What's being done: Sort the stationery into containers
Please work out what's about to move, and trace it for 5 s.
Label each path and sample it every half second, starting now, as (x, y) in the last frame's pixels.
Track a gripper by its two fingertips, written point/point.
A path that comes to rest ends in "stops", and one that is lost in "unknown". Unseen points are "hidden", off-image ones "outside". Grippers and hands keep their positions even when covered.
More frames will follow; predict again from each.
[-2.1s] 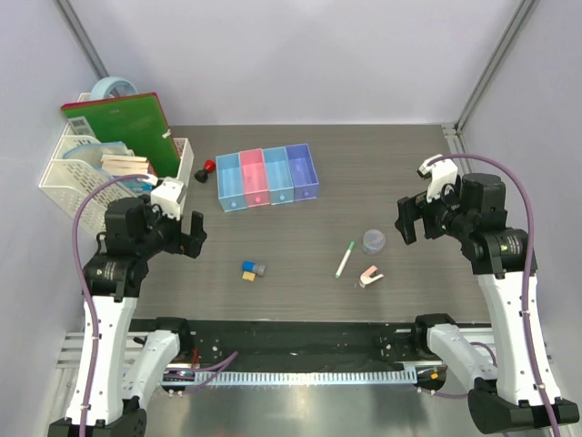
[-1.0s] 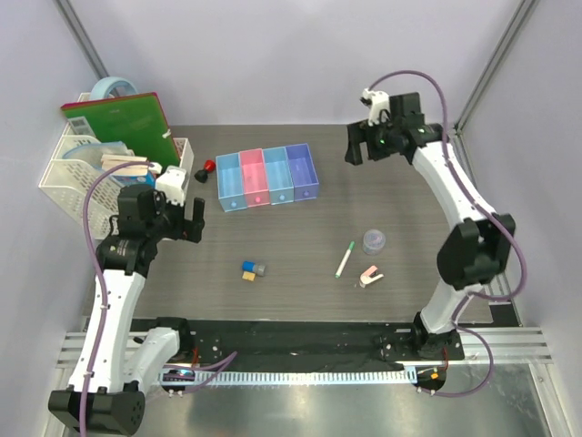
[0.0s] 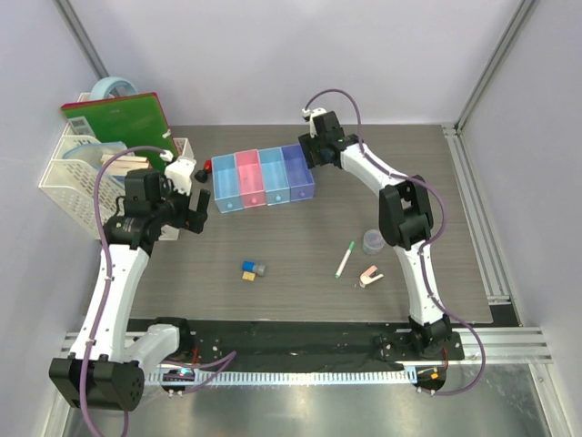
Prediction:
four-compartment blue, pink and purple organizer: (264, 178) (264, 178) (264, 178) (264, 178) (274, 178) (295, 172) (320, 175) (333, 179) (338, 181) stops
robot's left gripper: (174, 203)/(206, 215) (173, 203)/(206, 215) (171, 202)/(204, 215) (170, 202)/(203, 216) (170, 200)/(203, 214) (173, 197)/(205, 210) (181, 180)/(212, 189) (218, 162)/(245, 167) (235, 147)/(261, 152) (249, 141)/(274, 146) (254, 140)/(278, 147)
robot's right gripper: (309, 163)/(327, 156) (310, 153)/(325, 146) (280, 161)/(295, 152) (281, 178)/(294, 170) (294, 183)/(309, 176) (318, 178)/(333, 173) (342, 184)/(358, 177) (357, 188)/(374, 179) (351, 189)/(370, 175) (347, 178)/(367, 163) (352, 177)/(372, 163)

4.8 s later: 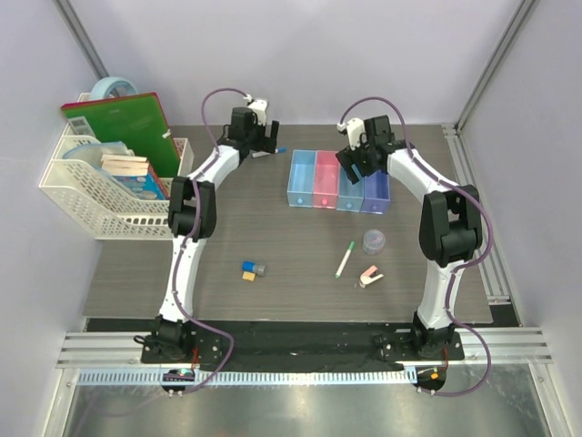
robot's left gripper: (253, 138)/(277, 144) (260, 144)/(283, 154) (265, 146)/(287, 157) (265, 148)/(286, 158) (263, 149)/(285, 157) (256, 144)/(278, 146) (263, 139)/(288, 144) (259, 137)/(284, 141) (261, 148)/(285, 154) (261, 156)/(284, 162) (259, 161)/(279, 165)
robot's right gripper: (350, 177)/(370, 164) (355, 174)/(375, 161) (356, 171)/(377, 159) (357, 171)/(379, 159) (358, 171)/(380, 159) (360, 171)/(381, 159) (360, 168)/(382, 157) (362, 165)/(385, 154) stops

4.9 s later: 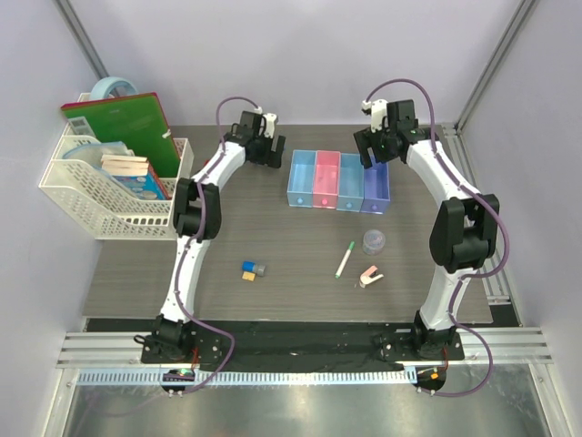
white marker with blue cap: hidden (271, 156) (270, 156) (269, 160) (273, 158) (290, 152) (304, 163) (299, 178) (299, 177) stops
robot's left gripper: (259, 160)/(280, 165) (261, 162)/(274, 165) (266, 164)/(268, 165) (266, 168)/(267, 168) (267, 160)/(268, 160) (284, 158)/(285, 158) (300, 170)/(301, 170) (295, 171)/(309, 169) (275, 152)/(290, 151) (249, 159)/(263, 161) (265, 171)/(278, 176)
robot's right gripper: (363, 162)/(386, 152) (362, 160)/(385, 150) (361, 157)/(384, 147) (360, 158)/(384, 149) (372, 175)/(397, 167) (390, 165)/(417, 161) (391, 167)/(418, 163) (396, 160)/(424, 156) (405, 173)/(432, 170) (397, 181)/(423, 177) (391, 178)/(416, 175)

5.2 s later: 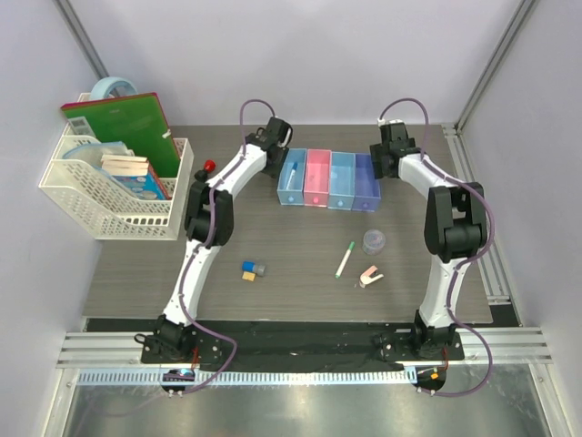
four-compartment blue, pink and purple organizer: (329, 179) (317, 178) (308, 178) (298, 178) (296, 179) (305, 181) stops
white marker with blue cap: (292, 176) (278, 177) (269, 179) (261, 179) (260, 177) (266, 178) hidden (269, 177) hidden hidden (266, 177)
robot's left gripper: (260, 171)/(273, 176) (246, 172)/(259, 177) (239, 168)/(251, 174) (234, 160)/(246, 167) (236, 153)/(249, 160) (248, 152)/(260, 161) (252, 141)/(261, 152) (270, 146)/(277, 157) (271, 155)/(279, 166) (267, 147)/(277, 158) (229, 128)/(243, 137)
robot's right gripper: (382, 174)/(407, 170) (365, 160)/(388, 155) (354, 159)/(377, 153) (346, 162)/(369, 156) (348, 167)/(371, 161) (378, 158)/(404, 155) (381, 170)/(407, 167) (398, 175)/(424, 174) (398, 172)/(424, 171) (395, 175)/(421, 174) (364, 184)/(388, 179)

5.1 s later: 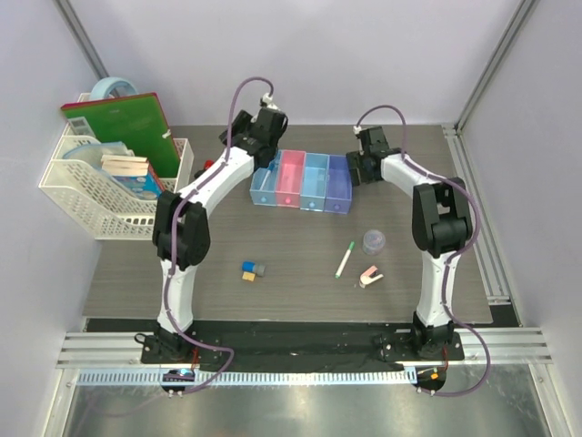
white marker with green cap: (345, 259) (345, 259) (345, 259) (345, 259) (345, 259) (345, 259) (345, 259) (345, 259) (343, 259) (340, 258) (328, 246)
robot's left gripper: (223, 136)/(237, 145) (227, 166)/(239, 175) (224, 166)/(236, 174) (219, 164)/(231, 170) (227, 175)/(239, 181) (233, 183)/(244, 190) (231, 176)/(244, 183) (214, 159)/(229, 166) (206, 160)/(222, 168) (206, 161)/(222, 169) (203, 166)/(219, 174)
robot's right gripper: (359, 183)/(382, 178) (352, 166)/(375, 161) (355, 162)/(378, 157) (365, 162)/(392, 154) (350, 209)/(373, 198) (346, 235)/(367, 223) (342, 255)/(361, 243) (336, 270)/(356, 259) (335, 268)/(350, 259) (340, 259)/(343, 257) (335, 256)/(336, 255)

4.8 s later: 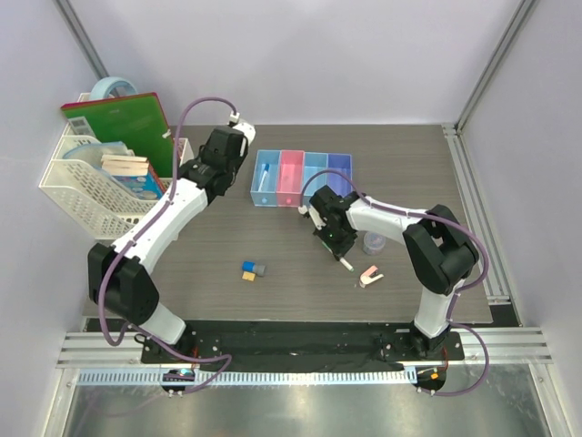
white marker with green cap: (337, 256) (307, 224) (276, 188) (274, 164) (278, 152) (273, 155) (272, 158) (271, 167) (270, 173) stops
robot's left gripper: (205, 162)/(221, 170) (190, 176)/(209, 182) (176, 186)/(196, 194) (177, 190)/(196, 199) (180, 191)/(199, 201) (181, 193)/(200, 202) (183, 193)/(201, 203) (184, 195)/(202, 204) (193, 188)/(209, 199) (220, 174)/(233, 185) (226, 172)/(238, 181)
robot's right gripper: (339, 257)/(340, 257) (310, 228)/(311, 227) (278, 191)/(278, 191) (275, 163)/(276, 162) (276, 153)/(277, 153) (273, 159)/(274, 159) (269, 159)/(270, 159) (263, 171)/(269, 169) (276, 159)/(291, 152) (382, 152)/(391, 150) (377, 179)/(385, 177)

